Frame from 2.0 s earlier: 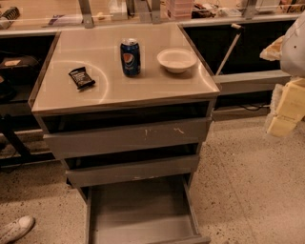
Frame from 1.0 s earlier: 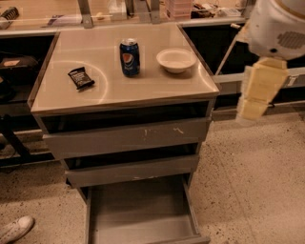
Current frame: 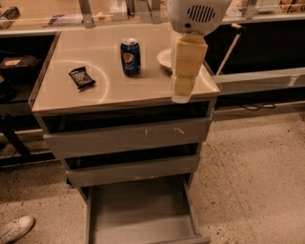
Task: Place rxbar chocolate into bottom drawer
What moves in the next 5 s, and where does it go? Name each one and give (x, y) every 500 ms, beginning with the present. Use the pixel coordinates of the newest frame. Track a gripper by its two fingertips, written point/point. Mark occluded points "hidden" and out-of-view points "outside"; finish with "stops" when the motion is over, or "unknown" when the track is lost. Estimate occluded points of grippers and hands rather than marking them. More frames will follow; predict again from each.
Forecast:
robot gripper with yellow fingers: (180, 101)/(180, 30) (157, 90)/(159, 30) (132, 83)/(136, 31) (127, 83)/(131, 33) (117, 83)/(122, 36) (103, 84)/(110, 39) (89, 85)/(98, 43) (85, 83)/(94, 44) (80, 81)/(90, 45) (77, 81)/(87, 47) (75, 85)/(86, 52)

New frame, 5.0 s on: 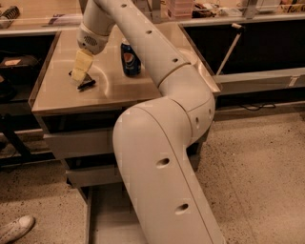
robot gripper with yellow fingers: (75, 85)/(86, 52) (74, 85)/(86, 53) (72, 88)/(83, 56) (69, 90)/(81, 60) (69, 91)/(79, 64) (71, 91)/(79, 68) (73, 91)/(79, 73) (74, 87)/(78, 78) (74, 88)/(77, 80) (74, 86)/(77, 79) (74, 83)/(78, 75)

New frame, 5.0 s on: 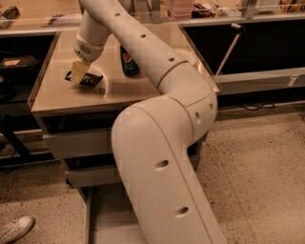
black rxbar chocolate bar: (84, 79) (83, 79) (80, 88) (80, 92) (80, 95) (81, 107) (85, 138) (89, 146) (105, 164) (111, 176) (116, 188)
robot gripper with yellow fingers: (74, 83)/(78, 75) (73, 83)/(77, 75) (69, 92)/(73, 84) (68, 95)/(73, 86) (67, 97)/(72, 89) (67, 109)/(73, 101) (68, 140)/(74, 131) (74, 147)/(80, 138) (92, 164)/(97, 157) (99, 174)/(104, 169) (107, 185)/(111, 180)

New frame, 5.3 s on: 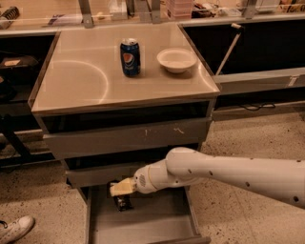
black rxbar chocolate bar: (120, 196) (124, 205) (124, 206) (132, 206) (137, 206) (136, 207) (136, 207) (137, 207) (137, 209) (136, 210) (136, 213)
robot gripper with yellow fingers: (112, 192)/(116, 188) (116, 200)/(119, 197) (117, 201)/(121, 198) (127, 201)/(130, 198) (132, 200)/(135, 198) (131, 201)/(135, 198) (132, 201)/(135, 199) (133, 202)/(137, 200) stops

